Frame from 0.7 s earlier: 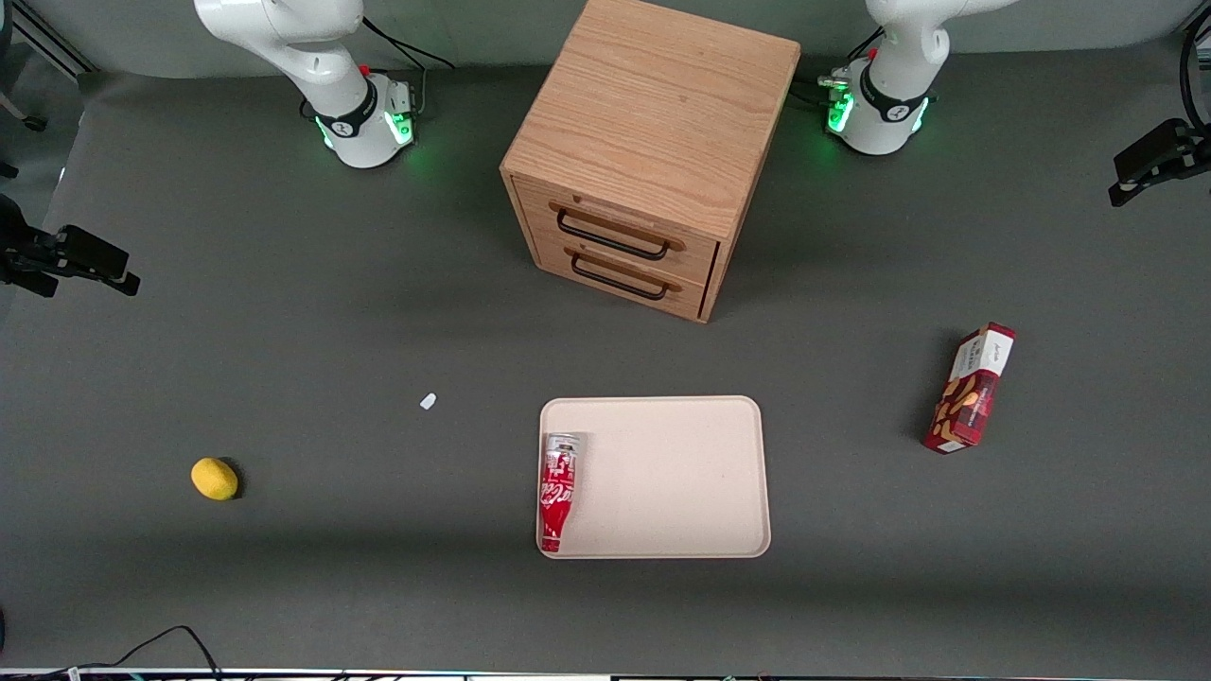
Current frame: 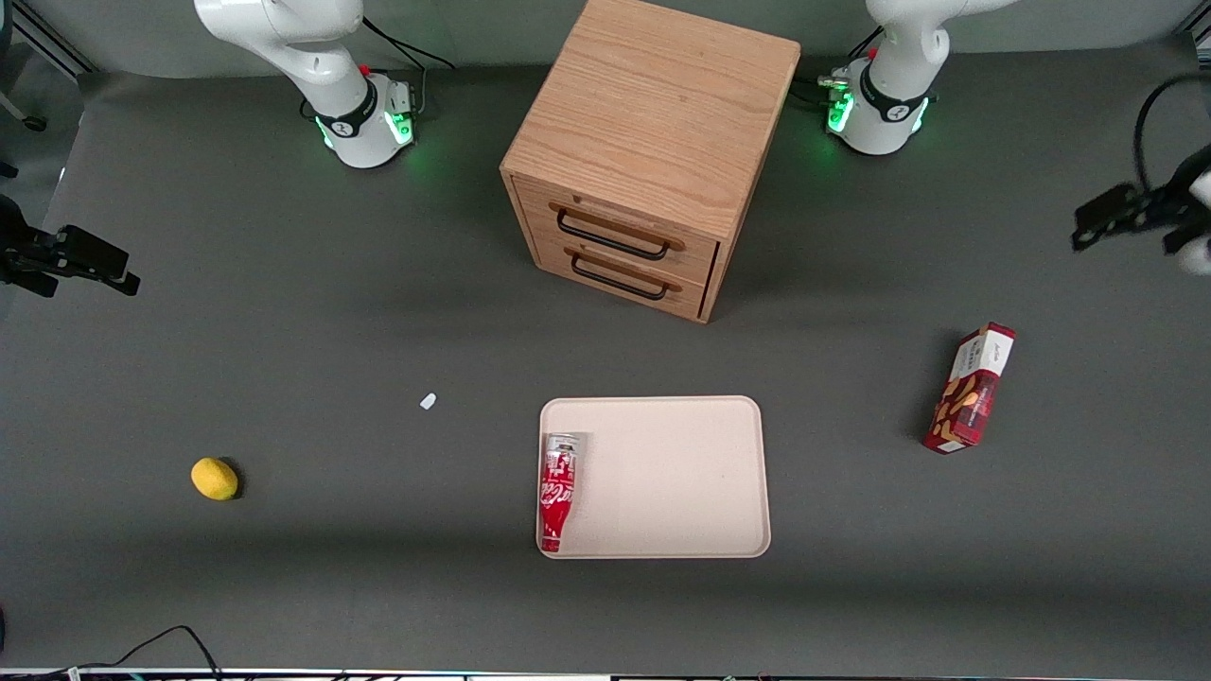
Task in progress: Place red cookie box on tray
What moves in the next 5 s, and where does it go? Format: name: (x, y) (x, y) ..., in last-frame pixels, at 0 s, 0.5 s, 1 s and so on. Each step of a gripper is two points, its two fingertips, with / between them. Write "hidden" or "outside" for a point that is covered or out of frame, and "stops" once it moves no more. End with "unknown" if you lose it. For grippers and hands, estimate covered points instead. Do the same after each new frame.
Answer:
red cookie box: (969, 388) (969, 388) (969, 388) (969, 388) (970, 387) (1004, 369) (928, 378) (853, 391) (794, 427) (746, 458) (747, 463)
gripper: (1078, 243)/(1164, 246) (999, 348)/(1066, 362) (953, 382)/(1008, 400) (957, 388)/(987, 398) (970, 392)/(979, 394) (1006, 375)/(1014, 377) (969, 361)/(978, 362) (847, 403)/(855, 402) (769, 454)/(777, 453) (743, 464)/(750, 464) (743, 473)/(756, 473)

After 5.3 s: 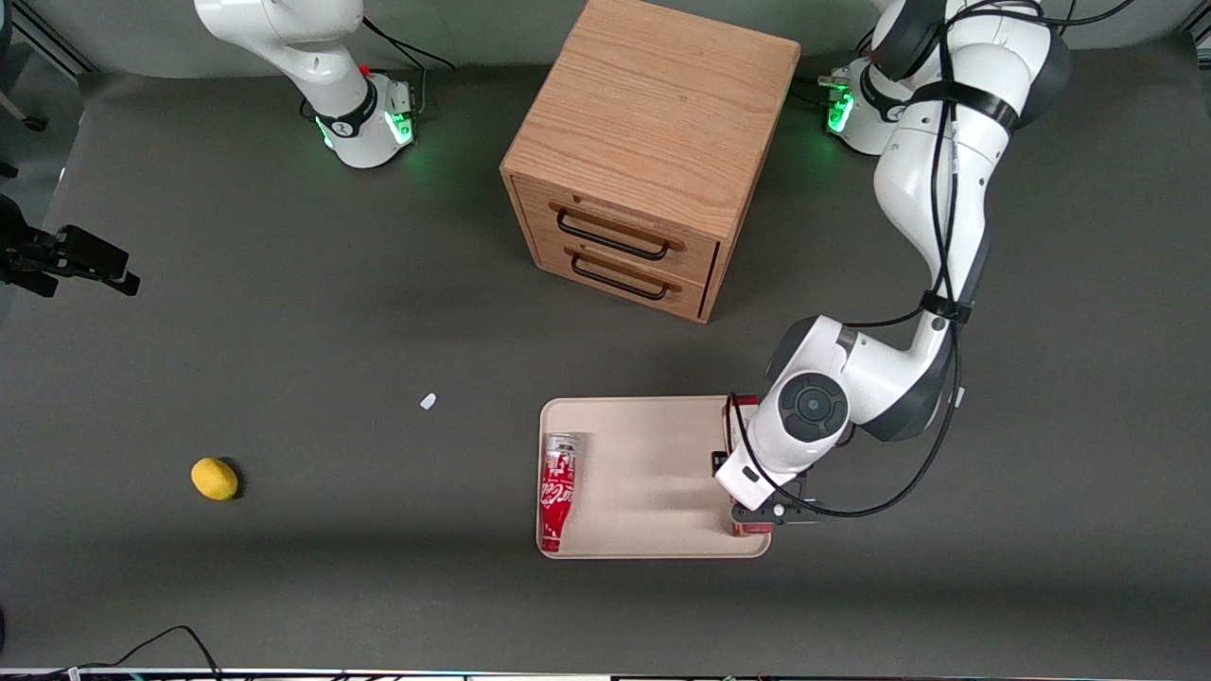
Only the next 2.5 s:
gripper: (730, 475)/(770, 474) (733, 483)/(791, 478) (843, 445)/(910, 433) (974, 374)/(1052, 367) (1065, 257)/(1151, 248) (1091, 203)/(1184, 198)

